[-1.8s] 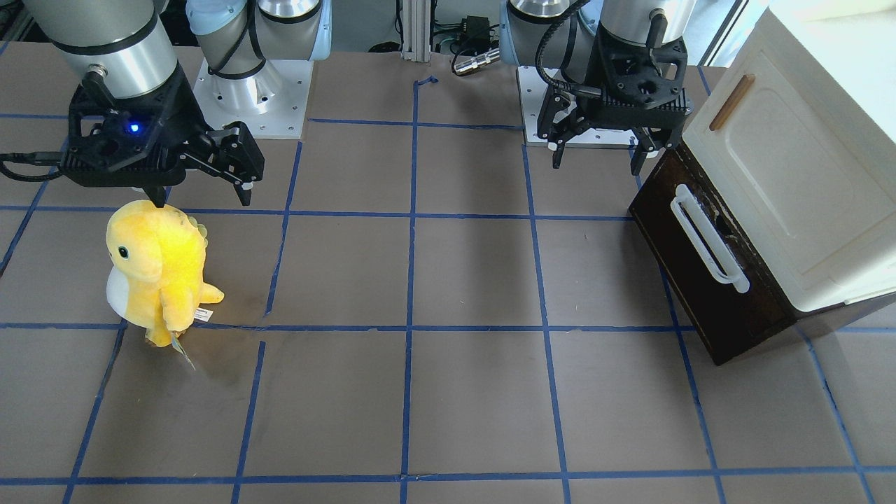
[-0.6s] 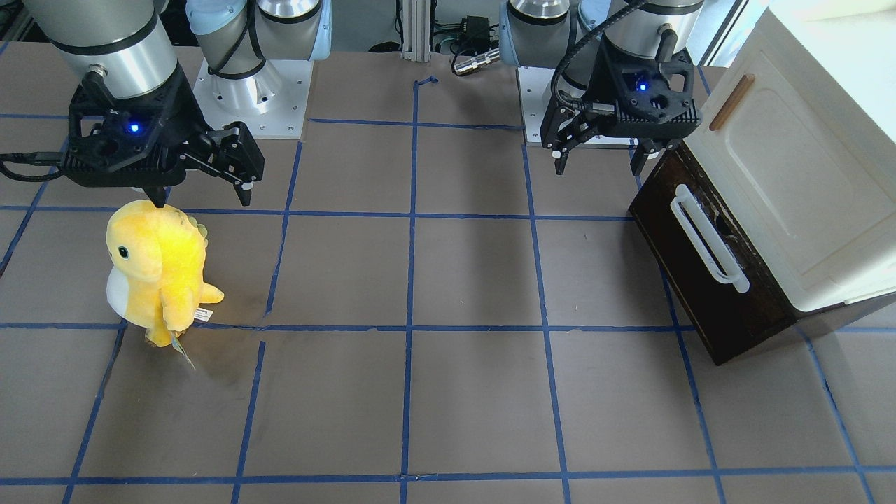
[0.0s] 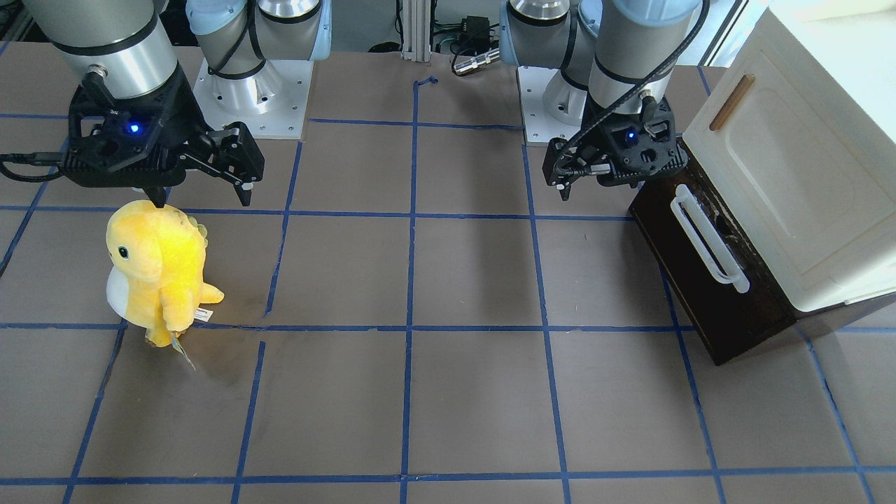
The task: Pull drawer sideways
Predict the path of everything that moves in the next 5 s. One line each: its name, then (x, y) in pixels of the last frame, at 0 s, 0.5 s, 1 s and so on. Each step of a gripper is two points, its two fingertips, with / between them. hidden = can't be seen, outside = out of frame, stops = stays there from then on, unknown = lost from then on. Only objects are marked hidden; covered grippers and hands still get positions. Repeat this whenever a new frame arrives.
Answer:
robot's left gripper: (625, 184)/(565, 197) (626, 192)/(571, 215) (651, 192)/(601, 217) (676, 201)/(628, 225) (707, 205)/(657, 229) (713, 232)/(666, 254) (717, 236)/(674, 255) (717, 235)/(676, 253) (717, 235)/(679, 252) (719, 234)/(685, 250) (719, 236)/(693, 248)

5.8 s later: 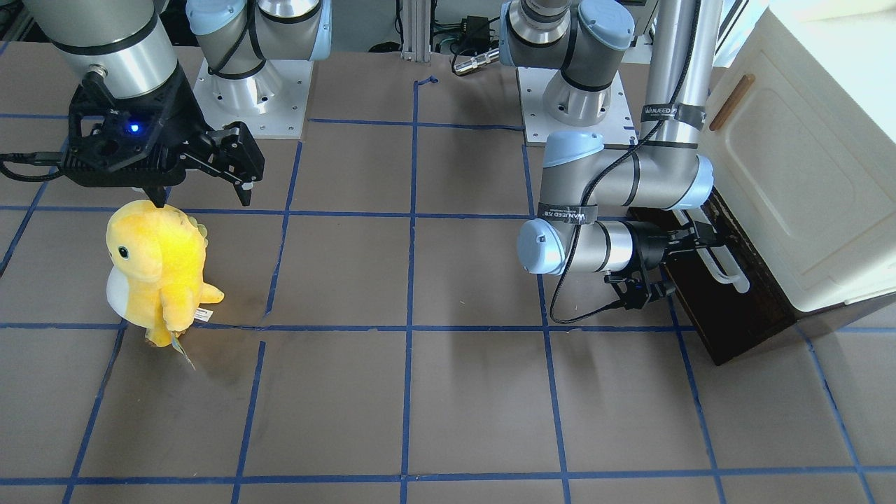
dark brown drawer with white handle: (767, 238) (767, 238) (767, 238) (767, 238) (767, 238) (765, 239) (761, 240) (753, 243) (746, 244) (739, 246) (733, 247)
robot's left gripper: (719, 238)/(696, 249) (717, 239)/(699, 248) (715, 240)/(700, 247) (714, 241)/(701, 247) (712, 242)/(702, 246) (710, 242)/(701, 247) (704, 245)/(695, 249) (697, 248)/(687, 253) (690, 251)/(681, 256) (684, 252)/(674, 257) (676, 254)/(667, 259)

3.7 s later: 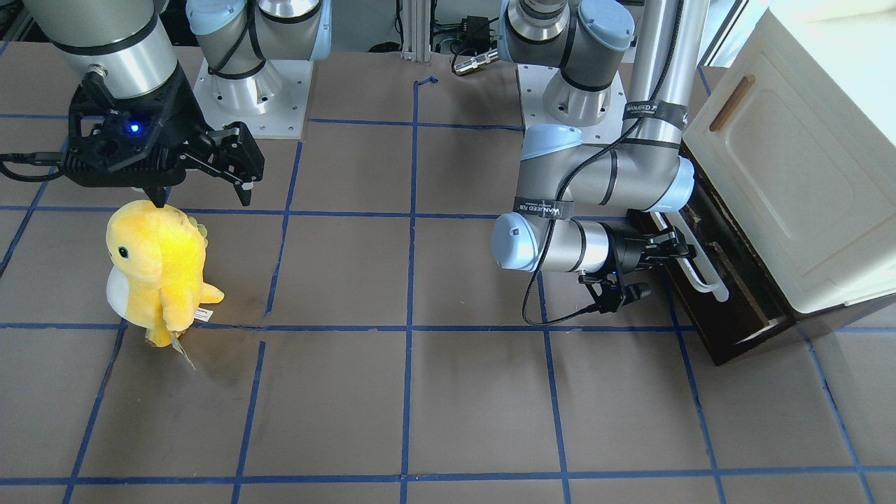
dark brown drawer with white handle: (749, 244) (743, 245) (736, 246) (730, 248) (721, 250) (716, 251) (713, 252) (710, 252) stops
robot's left gripper: (692, 250)/(683, 255) (688, 252)/(678, 256) (680, 253)/(671, 258) (672, 255)/(662, 260) (661, 257)/(651, 262) (656, 258)/(646, 263) (654, 258)/(644, 263) (650, 258)/(640, 263) (650, 253)/(637, 259) (661, 243)/(623, 261) (671, 246)/(627, 267)

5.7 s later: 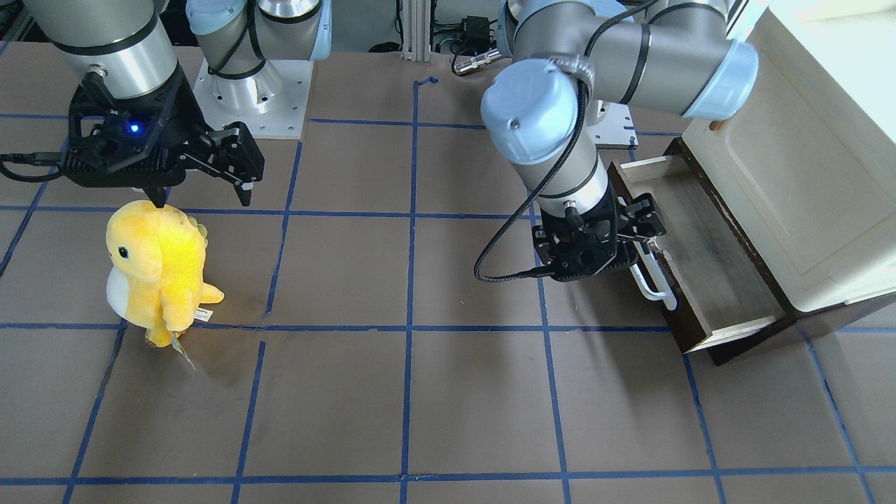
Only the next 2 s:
robot's left gripper: (643, 247)/(579, 265) (602, 197)/(533, 206) (627, 186)/(561, 195) (632, 188)/(563, 189) (639, 192)/(568, 187)

